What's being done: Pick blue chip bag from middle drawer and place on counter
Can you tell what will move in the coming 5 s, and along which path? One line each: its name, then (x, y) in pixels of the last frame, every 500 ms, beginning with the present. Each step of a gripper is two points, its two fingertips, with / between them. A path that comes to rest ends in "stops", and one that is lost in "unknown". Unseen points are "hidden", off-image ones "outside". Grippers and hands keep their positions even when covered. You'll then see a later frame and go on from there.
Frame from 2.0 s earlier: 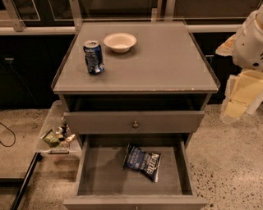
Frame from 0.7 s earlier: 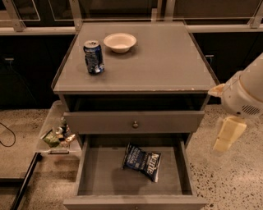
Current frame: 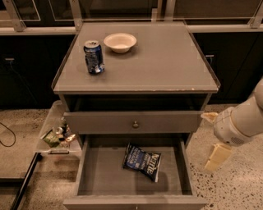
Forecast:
robot gripper: (201, 115)/(207, 170) (201, 112)/(209, 166) (194, 115)/(200, 167) (183, 121)/(184, 170) (171, 127)/(169, 174) (169, 131)/(165, 176) (167, 133)/(161, 177) (158, 139)/(150, 180) (150, 143)/(142, 182) (146, 143)/(139, 182) (144, 145)/(137, 180)

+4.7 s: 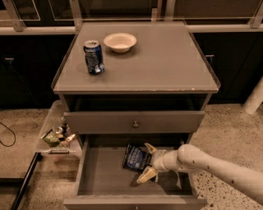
blue chip bag: (142, 162) (142, 162) (142, 162) (142, 162) (141, 162) (140, 161) (143, 159) (149, 156) (155, 155) (158, 154) (159, 151)
robot gripper: (145, 144)/(138, 182) (144, 145)/(137, 179) (142, 147)/(136, 177) (141, 149)/(136, 174) (141, 151)/(137, 170) (140, 153)/(137, 167) (143, 151)/(141, 163) (149, 149)/(147, 161) (155, 147)/(153, 161) (158, 146)/(157, 160) (158, 143)/(158, 158)

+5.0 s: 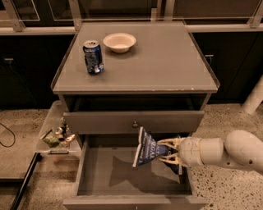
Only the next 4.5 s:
blue chip bag: (159, 151) (164, 131) (172, 106) (178, 87) (176, 75) (174, 61) (172, 58) (171, 58) (166, 59) (162, 60)
robot gripper: (158, 143)/(158, 158) (162, 122)/(163, 139) (169, 96)/(170, 115) (174, 76)/(176, 97) (174, 64)/(175, 85) (173, 51)/(174, 70) (173, 47)/(172, 64) (172, 46)/(170, 62) (167, 48)/(165, 64) (163, 50)/(161, 64)

